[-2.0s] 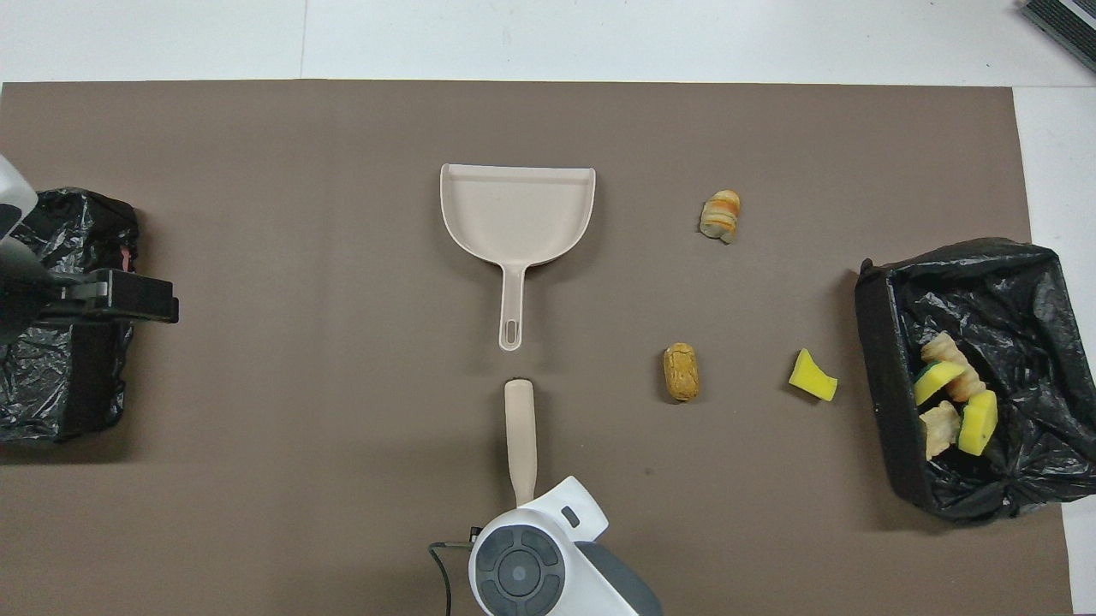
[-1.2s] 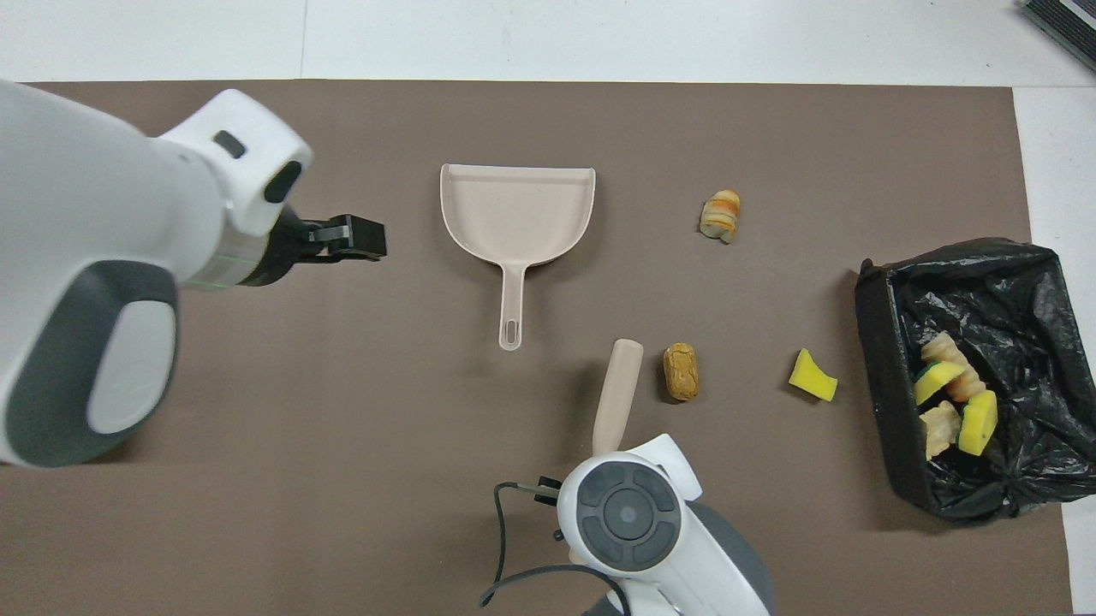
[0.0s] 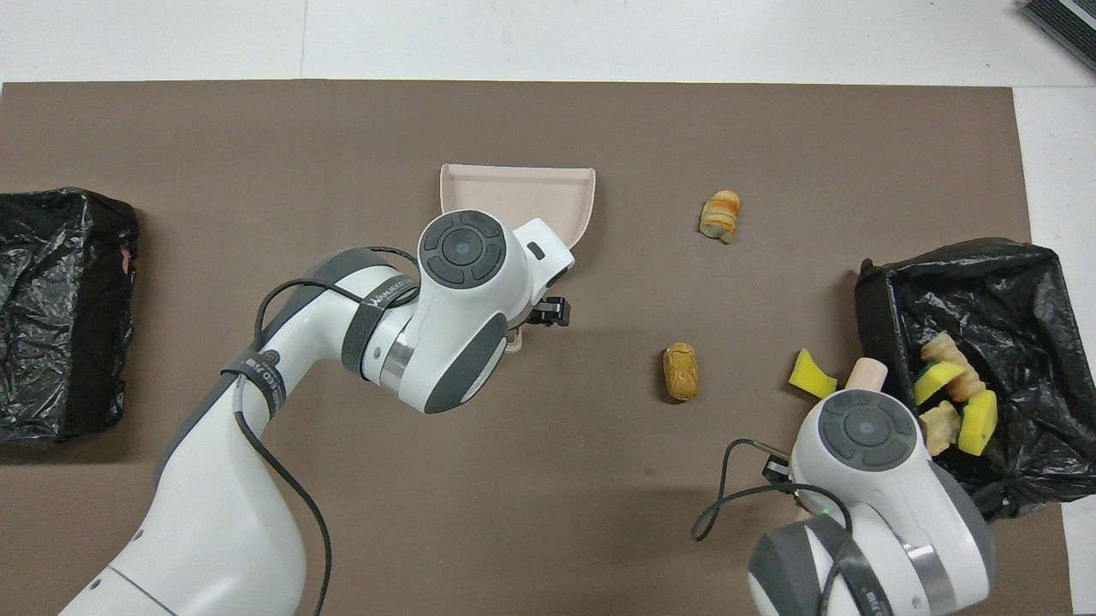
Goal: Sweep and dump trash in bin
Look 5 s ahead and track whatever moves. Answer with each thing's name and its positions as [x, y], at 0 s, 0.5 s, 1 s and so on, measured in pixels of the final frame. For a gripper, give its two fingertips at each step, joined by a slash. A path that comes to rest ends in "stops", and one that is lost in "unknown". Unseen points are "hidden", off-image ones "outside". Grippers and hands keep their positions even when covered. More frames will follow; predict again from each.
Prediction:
beige dustpan: [517, 233] [517, 233] [529, 236] [466, 239] [419, 283] [433, 340] [451, 361] [461, 374] [471, 379] [480, 380] [483, 380]
beige hand brush: [834, 462] [784, 449] [691, 457] [737, 378] [772, 287] [779, 227] [764, 256] [739, 325] [751, 371] [704, 405] [601, 417]
yellow sponge piece: [812, 376] [780, 358] [678, 343] [670, 336] [670, 334] [670, 334] [670, 334] [648, 353] [641, 359] [626, 366] [554, 374]
brown oblong nugget: [682, 371] [682, 371] [647, 381] [644, 379] [644, 378] [644, 378] [644, 378] [640, 390] [639, 394] [634, 399] hidden
striped croissant piece: [719, 216] [719, 216] [719, 216] [719, 216] [719, 216] [719, 216] [709, 235] [678, 308] [667, 332] [649, 334] [581, 337]
robot's left gripper: [545, 318]/[484, 312] [536, 312]/[494, 308] [508, 316]/[487, 309] [413, 314]/[394, 299] [307, 325]/[300, 302] [323, 365]/[321, 341] [348, 393]/[344, 369] [361, 408]/[358, 385] [373, 413]/[369, 390] [386, 413]/[382, 390] [386, 416]/[381, 394]
robot's right gripper: [821, 508]/[801, 498] [779, 494]/[761, 486] [695, 506]/[675, 503] [754, 438]/[734, 440] [798, 321]/[779, 328] [804, 246]/[787, 256] [794, 273]/[778, 283] [764, 360]/[749, 372] [801, 396]/[782, 405] [732, 455]/[713, 457] [612, 468]/[593, 468]

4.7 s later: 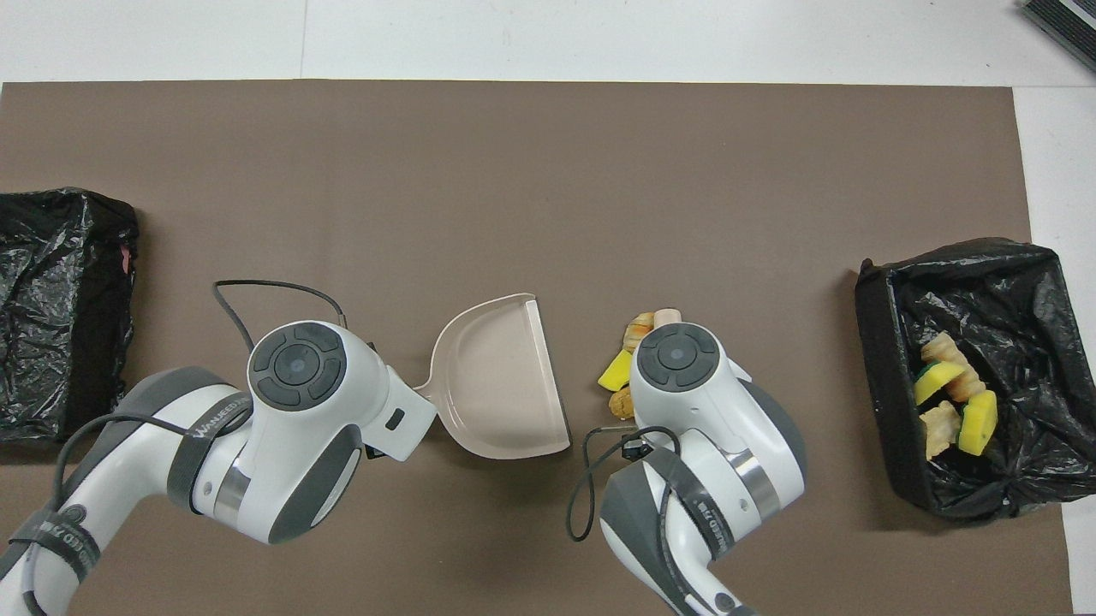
beige dustpan: [483, 380] [483, 380] [483, 380] [483, 380] [483, 380] [481, 377] [475, 367] [406, 327] [313, 278] [184, 267] [45, 277]
beige hand brush: [675, 418] [584, 416] [564, 408] [622, 389] [614, 395] [562, 415] [575, 407] [576, 412] [559, 425] [530, 439] [492, 451]
yellow sponge piece: [618, 370] [544, 373] [522, 370] [522, 370] [509, 368] [473, 352] [464, 332] [391, 292] [298, 243] [170, 231] [29, 238]
brown oblong nugget: [632, 402] hidden hidden [515, 423] [515, 422] [513, 420] [508, 410] [448, 366] [367, 315] [236, 310] [84, 325]
striped croissant piece: [641, 335] [581, 338] [581, 341] hidden [564, 348] [515, 368] [497, 360] [431, 317] [345, 266] [218, 258] [74, 270]
robot's left gripper: [385, 415]/[381, 393] [386, 416]/[381, 394] [386, 417]/[381, 394] [387, 418]/[383, 396] [388, 419]/[383, 397] [388, 419]/[382, 397] [383, 416]/[377, 394] [335, 381]/[325, 361] [238, 342]/[223, 322] [70, 348]/[58, 325] outside
robot's right gripper: [689, 462]/[670, 462] [573, 475]/[553, 475] [575, 466]/[556, 465] [645, 432]/[625, 432] [630, 432]/[612, 435] [564, 473]/[545, 477] [590, 448]/[570, 450] [605, 480]/[585, 483] [581, 477]/[561, 479] [557, 486]/[538, 489] [502, 499]/[484, 500]

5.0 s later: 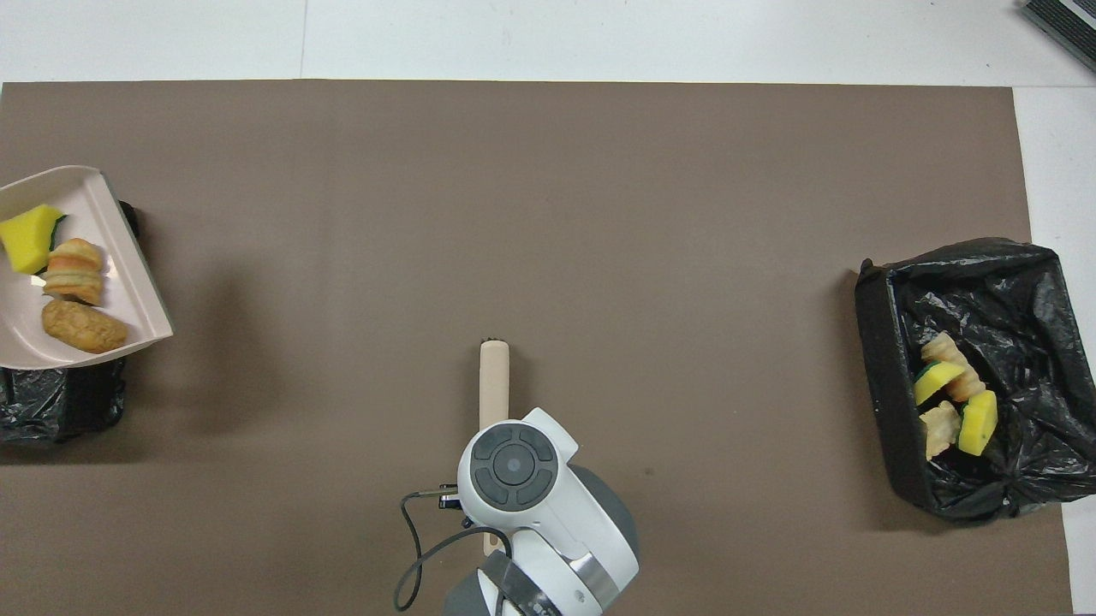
beige dustpan: [48, 275] [1, 299] [0, 317] hidden hidden hidden [53, 201] [198, 160] [376, 164] [482, 195] [516, 225]
beige hand brush: [493, 452] [471, 447] [471, 444] [472, 441] [476, 444] [488, 458] [495, 481] [495, 500] stops
brown oblong nugget: [84, 325] hidden hidden hidden [32, 361] [50, 352] [50, 352] [50, 352] hidden [50, 352] [50, 352]
striped croissant piece: [74, 270] hidden hidden hidden [12, 317] [10, 318] [10, 318] [10, 318] hidden [10, 318] [10, 318]
robot's left gripper: outside outside outside outside outside outside outside [145, 261]/[113, 255] [374, 253]/[346, 252] [488, 271]/[463, 270] [511, 316]/[489, 314]
robot's right gripper: [505, 500]/[486, 501] [482, 493]/[463, 493] [481, 489]/[462, 489] [482, 486]/[463, 486] [485, 485]/[466, 485] [504, 504]/[486, 505] [500, 533]/[481, 532] [510, 554]/[491, 554] [532, 523]/[483, 522] [616, 474]/[544, 466] [812, 423]/[731, 408]

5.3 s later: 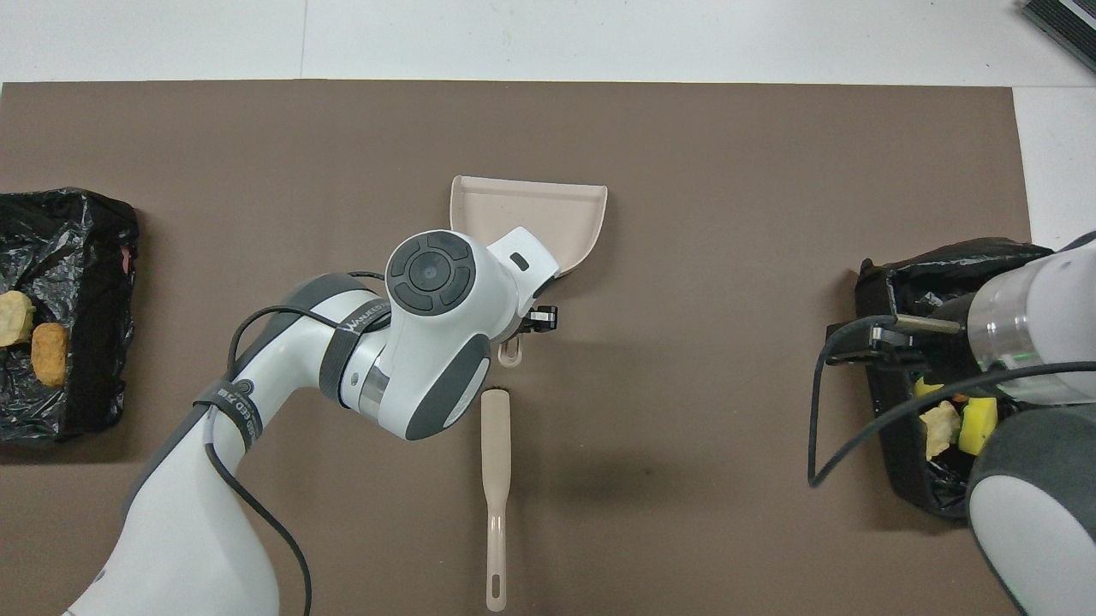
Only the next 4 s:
robot's left gripper: [525, 324]/[503, 323] [530, 329]/[504, 328] [497, 301]/[432, 305] [369, 297]/[292, 302] [238, 319]/[149, 317] [171, 314]/[69, 313] [129, 307]/[20, 310] [119, 301]/[10, 306] [118, 299]/[9, 303]
robot's right gripper: [921, 372]/[832, 355] [978, 308]/[881, 289] [982, 300]/[884, 281] [997, 297]/[897, 278] [1023, 296]/[923, 273] stops

